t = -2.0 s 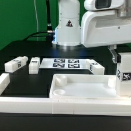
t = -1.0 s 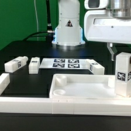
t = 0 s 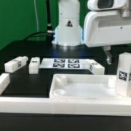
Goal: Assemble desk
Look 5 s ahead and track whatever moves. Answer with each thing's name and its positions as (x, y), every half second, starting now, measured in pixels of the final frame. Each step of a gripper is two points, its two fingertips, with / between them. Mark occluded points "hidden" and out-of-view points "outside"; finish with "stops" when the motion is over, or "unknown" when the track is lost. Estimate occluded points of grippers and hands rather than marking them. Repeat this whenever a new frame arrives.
gripper: (115, 63)/outside (119, 64)/outside (124, 63)/outside (123, 63)/outside (119, 63)/outside (118, 62)/(130, 64) (116, 61)/outside (116, 62)/outside (117, 64)/outside (118, 66)/outside (121, 65)/(130, 61)

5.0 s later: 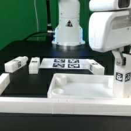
gripper: (121, 65)/(130, 61) (121, 64)/(130, 62) (116, 64)/(128, 63) (116, 63)/(129, 64) (117, 63)/(128, 65) (114, 61)/outside (113, 62)/outside (115, 65)/outside (116, 66)/outside (119, 66)/(130, 63) (120, 65)/(129, 63)

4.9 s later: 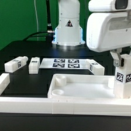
white desk top: (90, 89) (91, 89) (90, 89) (84, 85) (84, 86) stops
white desk leg: (123, 77) (124, 77) (123, 77) (114, 76) (115, 75) (116, 75) stops
gripper: (121, 65)/(129, 63) (119, 65)/(130, 64) (118, 64)/outside (110, 63)/(122, 65) (104, 62)/(125, 66) (108, 49)/outside (107, 47)/outside (108, 51)/outside (109, 52)/outside (105, 55)/(128, 55) (98, 55)/(118, 55)

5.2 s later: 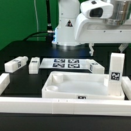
white desk leg: (116, 75) (116, 75) (116, 75) (116, 75) (115, 75) (115, 75) (114, 76) (114, 76) (113, 76) (110, 76) (110, 76)
white desk leg: (95, 67) (95, 67) (95, 67) (95, 67) (95, 67) (95, 67) (95, 67) (95, 67) (95, 67) (90, 60) (85, 54)
gripper: (95, 55)/(116, 55) (95, 57)/(115, 57) (94, 61)/(111, 60) (92, 62)/(109, 61) (90, 63)/(106, 61) (89, 64)/(105, 62) (88, 69)/(104, 67) (89, 69)/(103, 68) (92, 69)/(99, 68) (89, 59)/(96, 58) (86, 54)/(94, 53)

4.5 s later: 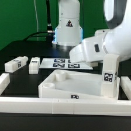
white desk leg: (90, 60) (85, 54) (80, 49) (77, 47) (77, 48) (75, 51) (69, 52) (61, 54) (51, 55) (48, 57) (50, 59)
gripper: (89, 59)/(96, 58) (86, 54)/(94, 53) (76, 40)/(85, 39) (75, 42)/(85, 41) (74, 35)/(84, 34) (69, 34)/(80, 33) (63, 35)/(74, 35) (54, 36)/(65, 36) (41, 38)/(52, 39) (44, 39)/(55, 40) (46, 41)/(57, 42)

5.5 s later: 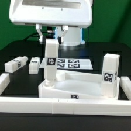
white desk top: (81, 86) (81, 86) (80, 86) (78, 85) stops
white desk leg: (110, 76) (110, 76) (109, 75) (108, 74) stops
white desk leg: (51, 62) (51, 64) (51, 65) (50, 66) (50, 65) (44, 64) (42, 64) stops
gripper: (46, 44)/(57, 44) (46, 45)/(57, 45) (46, 48)/(57, 49) (45, 48)/(56, 49) (39, 48)/(61, 50) (37, 47)/(62, 50) (35, 37)/(60, 38) (35, 36)/(61, 36) (38, 36)/(62, 34) (24, 38)/(48, 35) (24, 42)/(48, 40)

